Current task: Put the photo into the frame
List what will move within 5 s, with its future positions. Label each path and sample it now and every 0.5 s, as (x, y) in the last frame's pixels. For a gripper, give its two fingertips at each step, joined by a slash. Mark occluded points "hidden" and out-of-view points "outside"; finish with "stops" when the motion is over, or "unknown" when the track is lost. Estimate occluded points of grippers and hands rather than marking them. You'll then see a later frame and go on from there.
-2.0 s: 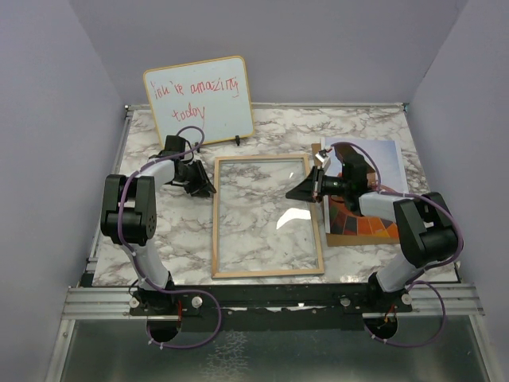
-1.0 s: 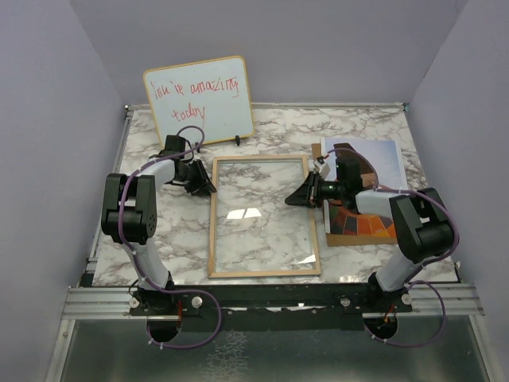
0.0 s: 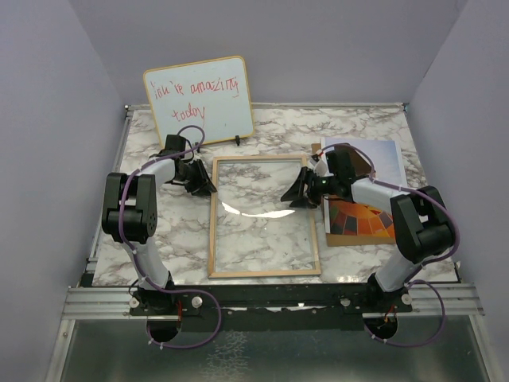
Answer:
robot's left gripper: (211, 193)/(216, 190) (211, 193)/(216, 190) (211, 193)/(217, 190) (209, 192)/(219, 186) (207, 196)/(216, 192) (206, 197)/(216, 192) (205, 194)/(217, 187) (204, 194)/(216, 187) (202, 194)/(216, 186) (204, 193)/(207, 191) (203, 193)/(203, 193)
robot's right gripper: (282, 199)/(290, 205) (282, 200)/(283, 201) (279, 195)/(280, 196) (279, 199)/(280, 200) (279, 201)/(280, 203) (277, 200)/(286, 209) (279, 201)/(292, 212) (284, 202)/(298, 215) (286, 202)/(300, 214) (285, 204)/(287, 206) (280, 197)/(280, 197)

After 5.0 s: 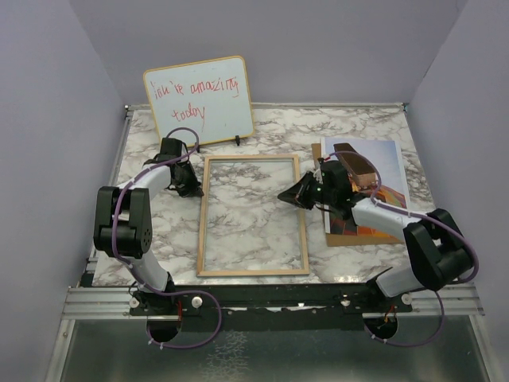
robot's right gripper: (280, 197)/(280, 197) (275, 190)/(275, 190) (273, 188)/(273, 188) (272, 187)/(272, 187) (272, 187)/(272, 187) (277, 193)/(277, 193) (285, 201)/(285, 201) (285, 204)/(285, 204) (284, 203)/(285, 204) (283, 203)/(291, 207) (281, 201)/(295, 209)

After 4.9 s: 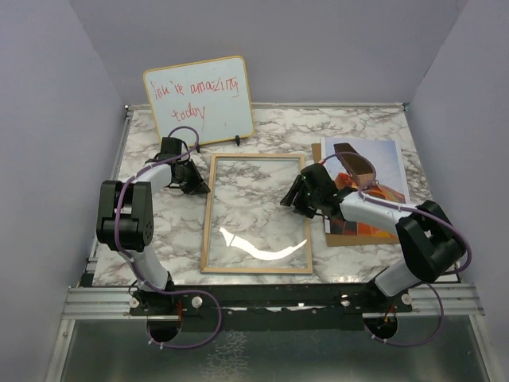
wooden picture frame: (257, 212) (258, 212) (258, 212) (258, 212) (260, 212) (260, 212) (260, 212) (260, 212) (264, 210) (267, 209) (269, 209)
clear plastic pane: (257, 212) (258, 212) (258, 212) (258, 212) (260, 212) (260, 212) (260, 212) (261, 211) (264, 208) (266, 207) (268, 207)
robot's left gripper: (208, 191)/(209, 190) (209, 191)/(210, 190) (209, 191)/(210, 190) (209, 191)/(211, 190) (211, 190)/(212, 189) (211, 190)/(212, 189) (211, 190)/(212, 190) (211, 190)/(212, 190) (215, 190)/(216, 189) (221, 187)/(221, 187) (221, 187)/(222, 186)
robot's right gripper: (282, 202)/(295, 210) (283, 199)/(297, 207) (282, 201)/(300, 209) (281, 201)/(302, 208) (283, 201)/(306, 208) (281, 201)/(305, 208) (285, 203)/(299, 209) (284, 197)/(289, 200) (284, 192)/(284, 192) (286, 187)/(286, 187) (286, 186)/(287, 186)

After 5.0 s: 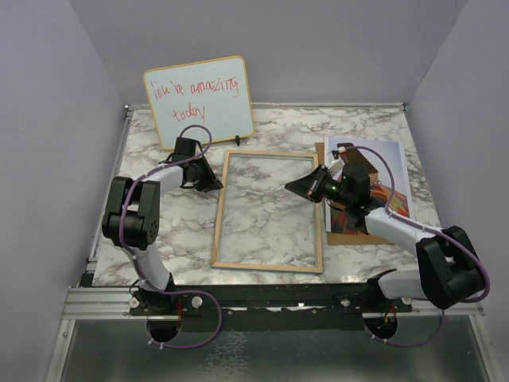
robot's right gripper: (286, 186)/(287, 186) (287, 190)/(287, 190) (291, 195)/(291, 195) (294, 201)/(294, 202) (293, 205)/(293, 205) (292, 205)/(292, 205) (291, 206)/(291, 206) (290, 207)/(290, 207) (288, 207)/(291, 209) (290, 199)/(300, 207) (311, 201)/(324, 209)

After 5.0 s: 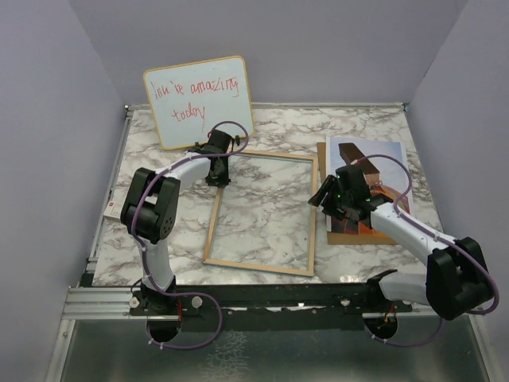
wooden picture frame: (266, 210) (266, 210) (263, 209) (255, 206) stops
clear plastic pane: (266, 210) (266, 210) (263, 209) (255, 206) stops
hot-air balloon photo: (369, 187) (369, 187) (369, 187) (369, 187) (369, 187) (368, 188) (365, 189) (359, 192) (340, 197) (336, 197) (333, 197)
robot's left gripper: (218, 187)/(222, 187) (218, 187)/(226, 187) (215, 189)/(226, 188) (198, 184)/(214, 182) (195, 165)/(215, 162) (196, 165)/(217, 161) (201, 166)/(221, 162) (223, 176)/(242, 170) (263, 193)/(282, 191) (278, 192)/(297, 193) (286, 193)/(288, 192)
robot's right gripper: (311, 201)/(324, 210) (311, 203)/(320, 207) (304, 201)/(312, 204) (302, 190)/(313, 194) (326, 192)/(345, 196) (320, 211)/(338, 211) (324, 215)/(325, 215) (318, 206)/(319, 206) (294, 185)/(294, 185) (288, 180)/(288, 180) (288, 181)/(288, 181)

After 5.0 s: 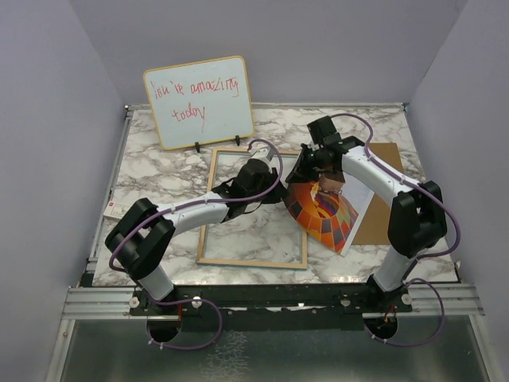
hot-air balloon photo: (333, 197) (329, 198) (323, 200) (320, 200) (326, 189) (301, 193) (268, 200) (264, 203) (259, 204) (257, 206) (255, 207)
robot's left gripper: (286, 193)/(288, 193) (280, 195)/(280, 195) (274, 186)/(274, 186) (272, 184)/(279, 187) (274, 159)/(298, 170) (218, 115)/(249, 113) (181, 153)/(209, 142) (183, 189)/(206, 182) (194, 194)/(207, 191) (199, 196)/(207, 193) (202, 196)/(208, 194)
robot's right gripper: (288, 181)/(288, 181) (288, 168)/(305, 175) (289, 158)/(308, 165) (304, 164)/(304, 164) (312, 145)/(312, 145) (284, 114)/(285, 114) (295, 174)/(295, 174) (303, 190)/(303, 190) (294, 194)/(295, 194) (297, 203)/(297, 203) (295, 203)/(295, 203)

